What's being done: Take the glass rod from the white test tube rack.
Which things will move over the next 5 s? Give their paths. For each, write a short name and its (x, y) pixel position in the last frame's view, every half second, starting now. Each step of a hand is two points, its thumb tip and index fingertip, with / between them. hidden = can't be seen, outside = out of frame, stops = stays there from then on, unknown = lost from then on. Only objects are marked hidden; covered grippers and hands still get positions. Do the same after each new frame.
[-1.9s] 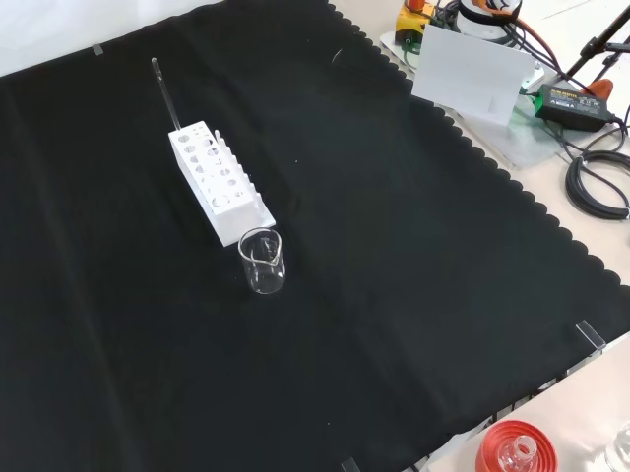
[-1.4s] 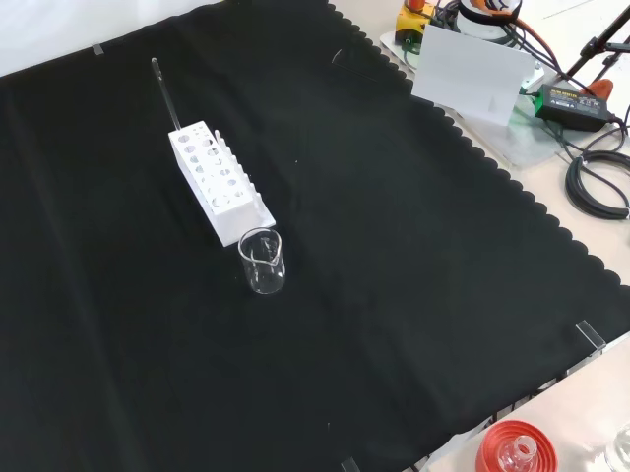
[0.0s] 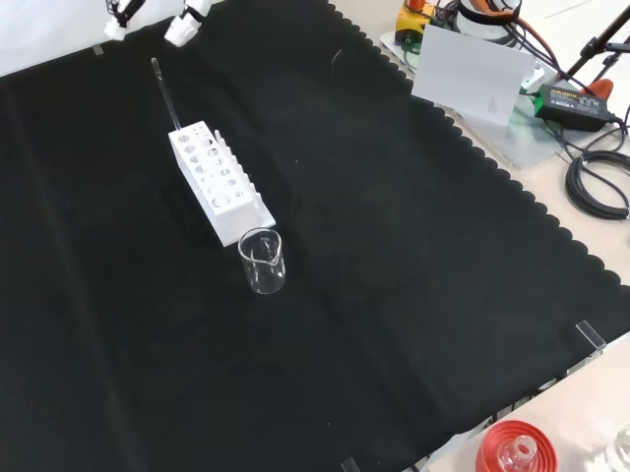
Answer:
white robot hand: (173, 41)/(116, 36) (175, 53)/(122, 52) (178, 64)/(129, 66) (181, 74)/(144, 79) (181, 79)/(147, 85) (179, 82)/(149, 90) (177, 83)/(151, 91) (177, 81)/(152, 90) (173, 82)/(155, 91) (166, 80)/(159, 83) (165, 71)/(157, 74)

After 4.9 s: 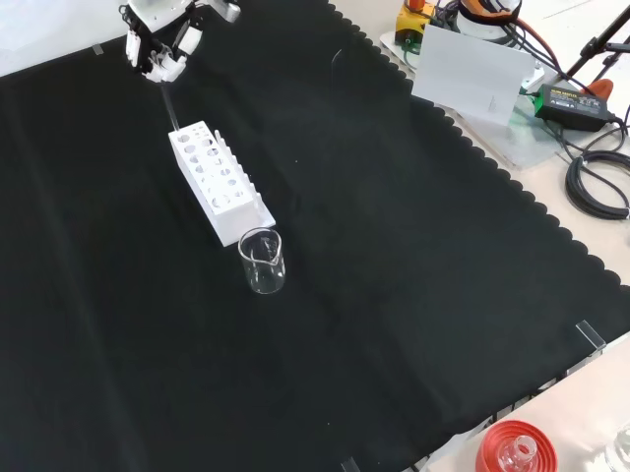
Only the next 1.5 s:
glass rod: (171, 110) (168, 90) (166, 69) (163, 53)
white robot hand: (164, 76)/(156, 79) (165, 51)/(157, 53) (166, 27)/(157, 27) (167, 7)/(157, 7)

